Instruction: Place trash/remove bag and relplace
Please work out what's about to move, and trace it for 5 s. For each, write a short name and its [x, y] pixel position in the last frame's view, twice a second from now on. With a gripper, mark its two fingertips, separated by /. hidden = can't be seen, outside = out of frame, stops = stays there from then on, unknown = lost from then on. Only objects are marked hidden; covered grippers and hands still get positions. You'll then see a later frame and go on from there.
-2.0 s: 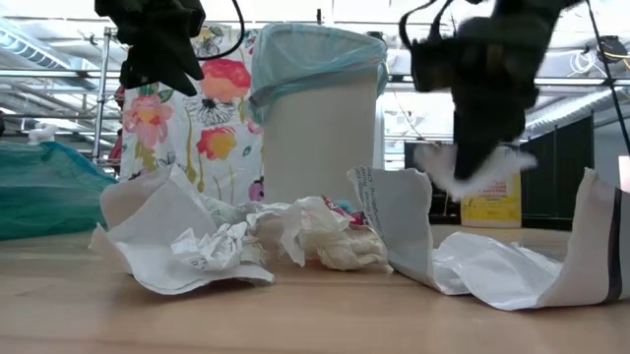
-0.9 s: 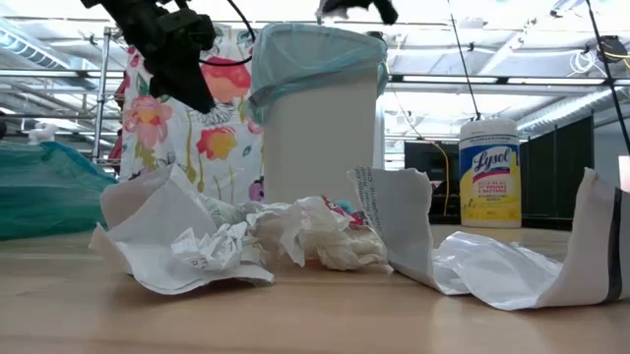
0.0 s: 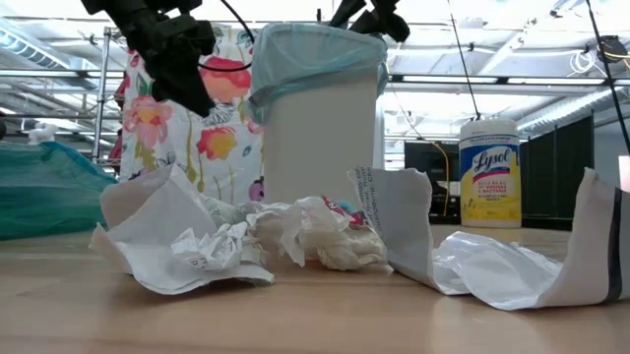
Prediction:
white trash bin with blue liner: [319, 124] [319, 124] [330, 122] [343, 119] [354, 119] [357, 119] stops
robot's right gripper: [331, 29]/[341, 41] [332, 32]/[342, 46] [363, 49]/[373, 61] [371, 29]/[381, 45] [375, 18]/[384, 34] [374, 35]/[386, 44] [376, 63]/[387, 69] [400, 71]/[411, 76] [392, 36]/[403, 45] [412, 10]/[423, 22] [467, 13]/[479, 23]

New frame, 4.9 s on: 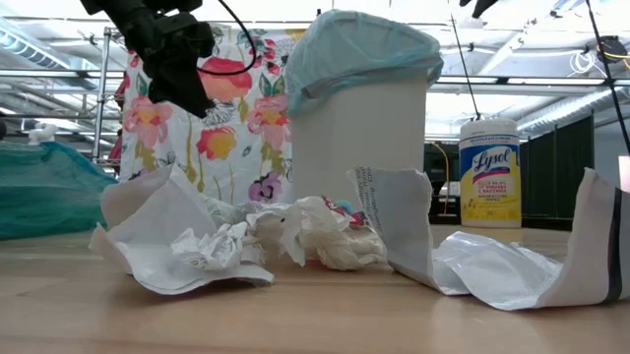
pale gray-green paper wad: [222, 219] [222, 219] [222, 219] [222, 219] [222, 219] [222, 219] [222, 219] hidden hidden [186, 148] [256, 36]
pink and red wrapper: [342, 220] [342, 220] [342, 220] [342, 220] [342, 220] [342, 220] [342, 220] [347, 224] [354, 228] stops
large folded white paper: [167, 234] [167, 234] [167, 234] [167, 234] [167, 234] [167, 234] [167, 234] [161, 236] [152, 239] stops
robot's left gripper: [203, 115]/[206, 107] [208, 100]/[214, 87] [226, 145]/[240, 125] [223, 164]/[240, 146] [208, 178]/[224, 165] [223, 182]/[252, 160] [214, 186]/[255, 157] [198, 212]/[241, 186] [199, 258]/[214, 250] [175, 148]/[178, 146] [255, 35]/[257, 31]
robot's right gripper: [461, 7]/[473, 17] [500, 94]/[512, 108] [543, 118]/[550, 136] [545, 115]/[549, 133] [559, 101]/[558, 123] [557, 100]/[556, 122] [558, 100]/[556, 122] [558, 100]/[556, 122] [557, 101]/[556, 123] [556, 101]/[554, 122] [538, 99]/[539, 119]

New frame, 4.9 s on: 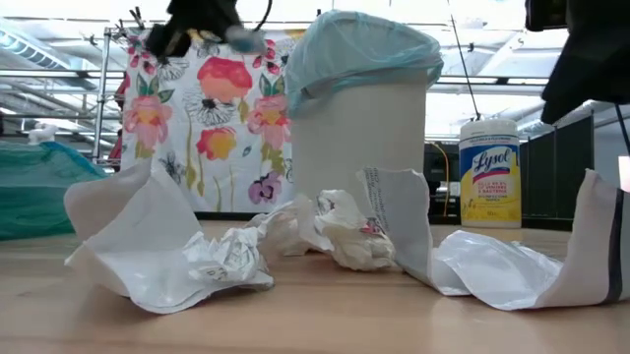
pale gray-green paper wad: [245, 40] [298, 21] hidden hidden hidden hidden hidden hidden hidden hidden hidden
robot's left gripper: [244, 48]/[247, 44] [296, 23]/[297, 20] [333, 45]/[339, 33] [303, 30]/[311, 15] [284, 8]/outside [298, 105]/[315, 87] [326, 200]/[347, 186] [334, 234]/[336, 233] [268, 138]/[268, 138] [255, 46]/[255, 46] outside
robot's right gripper: [545, 100]/[545, 121] [513, 101]/[521, 119] [497, 105]/[511, 123] [498, 104]/[511, 123] [499, 104]/[512, 123] [510, 104]/[523, 124] [509, 103]/[522, 124] [508, 103]/[521, 124] [511, 108]/[524, 127] [512, 109]/[524, 128] [504, 131]/[521, 147]

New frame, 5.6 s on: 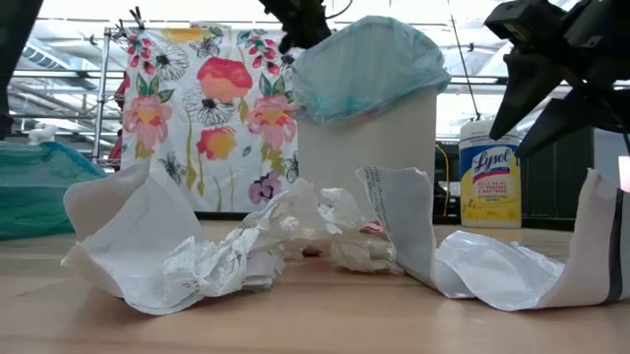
pink and red wrapper: [349, 236] [349, 236] [349, 236] [349, 236] [349, 236] hidden hidden hidden hidden [330, 4] [345, 9]
torn paper with printed text: [411, 232] [411, 232] [411, 232] [411, 232] [411, 232] [416, 232] [420, 232] [425, 233] [430, 233] stops
glossy paper with black stripe: [543, 258] [543, 258] [543, 258] [543, 258] [543, 258] [548, 262] [553, 266] [557, 270] [561, 273] stops
robot's left gripper: [330, 53]/[334, 50] [318, 44]/[324, 35] outside [229, 29]/[236, 10] [194, 92]/[197, 71] [153, 123]/[150, 100] [124, 145]/[117, 123] [115, 150]/[107, 127] [115, 145]/[107, 121] [115, 145]/[107, 122] [149, 123]/[145, 101]
robot's right gripper: [492, 138]/[515, 156] [489, 135]/[513, 154] [466, 102]/[484, 127] [456, 48]/[466, 85] [423, 47]/[435, 85] [329, 88]/[350, 109] [294, 204]/[317, 212] [306, 204]/[308, 205] [307, 46]/[308, 46] outside [355, 21]/[356, 21]

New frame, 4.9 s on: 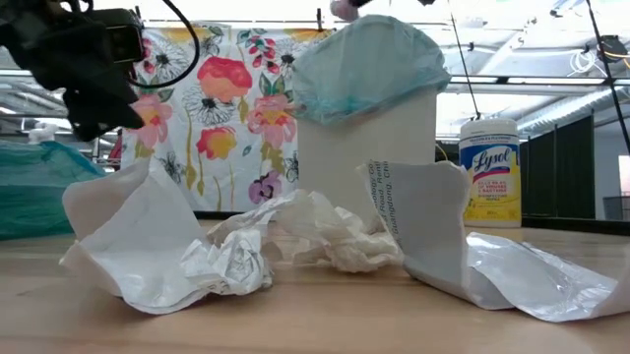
torn paper with printed text: [433, 234] [433, 234] [433, 234] [433, 234] [433, 234] [433, 234] [433, 234] [426, 179] [418, 110] [409, 41] [366, 21]
glossy paper with black stripe: [563, 275] [563, 275] [563, 275] [563, 275] [563, 275] [563, 275] [563, 275] [568, 274] [573, 273] [579, 271] [579, 271]
crumpled white receipt: [227, 264] [227, 264] [227, 264] [227, 264] [227, 264] [227, 264] [227, 264] [220, 258] [210, 251] [201, 244] [201, 244]
crumpled cream paper towel: [312, 232] [312, 232] [312, 232] [312, 232] [312, 232] [312, 232] [312, 232] [307, 232] [301, 232] [295, 232] [295, 232]
robot's left gripper: [139, 124]/[133, 101] [163, 128]/[162, 108] [164, 127]/[162, 107] [155, 126]/[152, 104] [146, 132]/[141, 110] [132, 141]/[127, 120] [131, 142]/[127, 119] [126, 141]/[123, 118] [126, 141]/[122, 117] [125, 142]/[121, 119] [113, 155]/[109, 135]
robot's right gripper: [350, 8]/[350, 8] [372, 50]/[379, 53] [372, 26]/[382, 36] outside [379, 6]/[393, 27] [401, 43]/[426, 76] [383, 118]/[412, 144] [396, 185]/[408, 193] [427, 100]/[427, 100] outside outside

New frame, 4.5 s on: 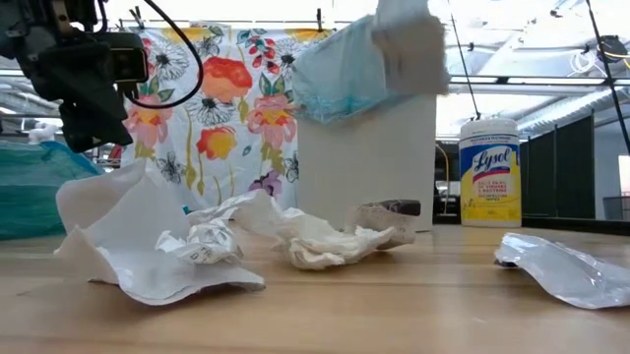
torn paper with printed text: [409, 41] [366, 21] [332, 8] hidden hidden hidden hidden hidden hidden hidden hidden
robot's left gripper: [125, 142]/[121, 119] [113, 155]/[109, 135] [118, 155]/[115, 135] [136, 158]/[137, 141] [136, 159]/[136, 141] [132, 158]/[131, 140] [130, 160]/[129, 142] [130, 160]/[129, 142] [127, 159]/[126, 141] stops
robot's right gripper: outside outside outside [357, 28]/[357, 29] [366, 48]/[378, 57] [419, 28]/[431, 37] outside/[459, 11] [466, 21]/[480, 36] outside/[565, 23] [608, 27]/[613, 63] outside/[616, 112]

